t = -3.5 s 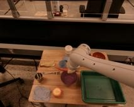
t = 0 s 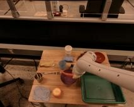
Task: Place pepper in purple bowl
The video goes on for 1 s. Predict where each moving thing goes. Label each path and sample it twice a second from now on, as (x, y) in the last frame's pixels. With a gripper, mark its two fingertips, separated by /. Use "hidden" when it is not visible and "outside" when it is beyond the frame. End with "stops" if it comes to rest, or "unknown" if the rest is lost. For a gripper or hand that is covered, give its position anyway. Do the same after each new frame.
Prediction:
red chili pepper: (68, 74) (64, 74) (67, 78)
robot's right gripper: (74, 76)/(73, 70) (71, 80)/(67, 66) (71, 79)/(68, 65)

